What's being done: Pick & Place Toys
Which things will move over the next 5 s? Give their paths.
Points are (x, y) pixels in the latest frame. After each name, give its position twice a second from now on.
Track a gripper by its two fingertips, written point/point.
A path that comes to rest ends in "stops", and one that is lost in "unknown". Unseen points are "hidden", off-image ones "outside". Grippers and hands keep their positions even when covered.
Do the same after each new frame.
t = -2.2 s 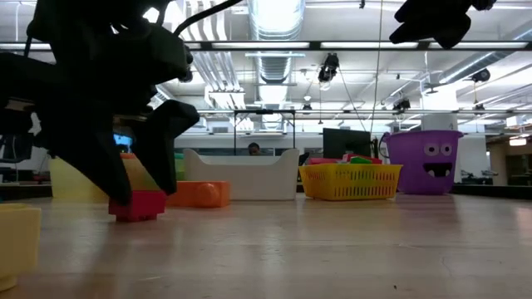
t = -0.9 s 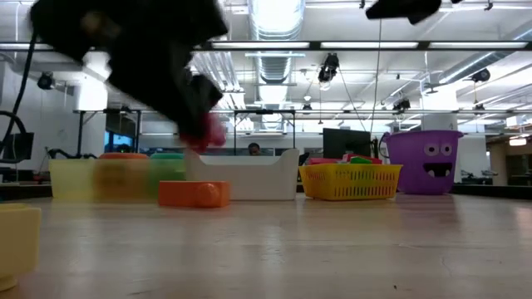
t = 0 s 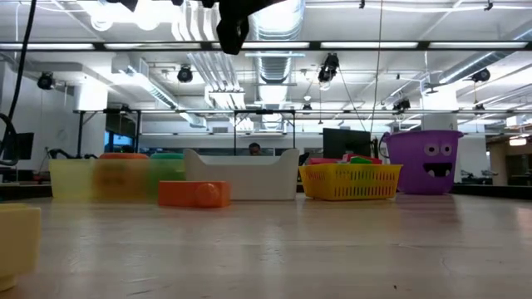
red toy block: hidden hidden hidden hidden hidden hidden (313, 70) (331, 115) (332, 124) (332, 133) (334, 145)
robot's left gripper: outside outside outside outside outside outside (212, 27)/outside (205, 30)/outside (200, 42)/outside stops
robot's right gripper: outside outside outside outside outside outside (307, 76)/(309, 78) (326, 114)/(329, 118) (326, 115)/(332, 119) (335, 132)/(343, 137) (319, 149)/(327, 152)

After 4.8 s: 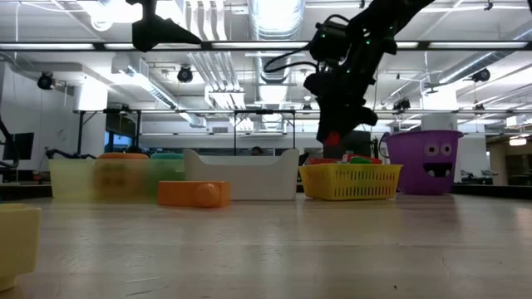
red toy block: (332, 139) (337, 154) (337, 164) (335, 164) stops
robot's left gripper: (201, 42)/outside (201, 43)/outside (200, 43)/outside (200, 42)/outside (200, 42)/outside (190, 49)/outside (167, 75)/(167, 28) (167, 131)/(165, 105) (175, 172)/(171, 164) (185, 176)/(182, 174) (182, 198)/(167, 203)
robot's right gripper: (320, 140)/(328, 144) (319, 160)/(327, 162) (324, 170)/(331, 173) (322, 167)/(333, 172) (319, 158)/(330, 165) (326, 128)/(337, 136) (324, 73)/(334, 89) (341, 23)/(343, 47) outside outside outside

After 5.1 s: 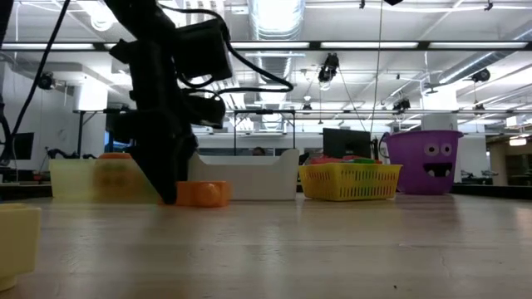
long orange toy block: (194, 194) (193, 194) (223, 108) (250, 23) hidden hidden hidden hidden hidden hidden hidden
robot's left gripper: (182, 200)/(170, 205) (186, 195)/(181, 195) (212, 133)/(211, 121) (260, 15)/outside outside outside outside outside outside outside outside

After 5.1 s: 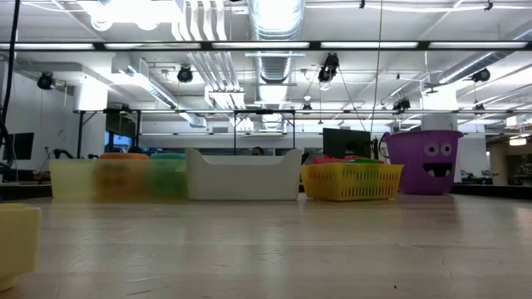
long orange toy block: hidden hidden (335, 29) (364, 95) (363, 133) (369, 146) (366, 147) (360, 147) stops
robot's left gripper: outside outside outside (229, 2)/outside stops
robot's right gripper: outside outside (317, 5)/(327, 29) (342, 84)/(357, 94) (340, 126)/(353, 131) (338, 139)/(350, 143) (340, 143)/(346, 145) (337, 139)/(339, 140) (339, 141)/(342, 143) (334, 139)/(345, 144) (333, 124)/(345, 131)

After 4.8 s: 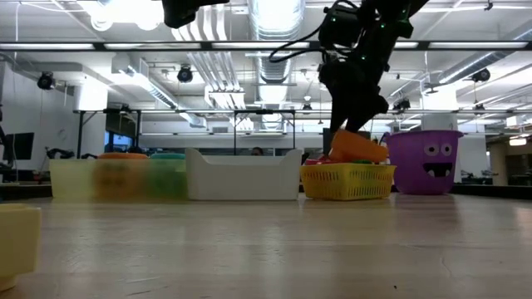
robot's left gripper: (228, 1)/outside (228, 1)/outside (229, 0)/outside outside (181, 12)/outside (36, 61)/(111, 3) outside/(120, 117) outside/(49, 138) outside/(38, 189) outside/(15, 201) outside/(4, 226)
robot's right gripper: (332, 131)/(344, 137) (335, 126)/(347, 133) (335, 115)/(348, 123) (369, 97)/(375, 104) (373, 49)/(374, 51) (371, 46)/(373, 51) (372, 44)/(373, 49) (383, 40)/(383, 44) (384, 39)/(384, 44) (389, 30)/(389, 35) (390, 26)/(389, 31)

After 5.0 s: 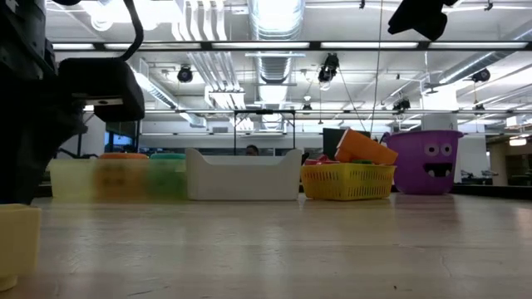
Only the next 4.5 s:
blue toy block: hidden (43, 154) (198, 35) hidden hidden hidden hidden hidden hidden hidden
robot's left gripper: outside/(4, 226) (40, 186)/(81, 172) (217, 43)/(229, 26) outside outside outside outside stops
robot's right gripper: (390, 26)/(389, 31) (383, 9)/(382, 16) outside outside outside outside outside outside outside outside

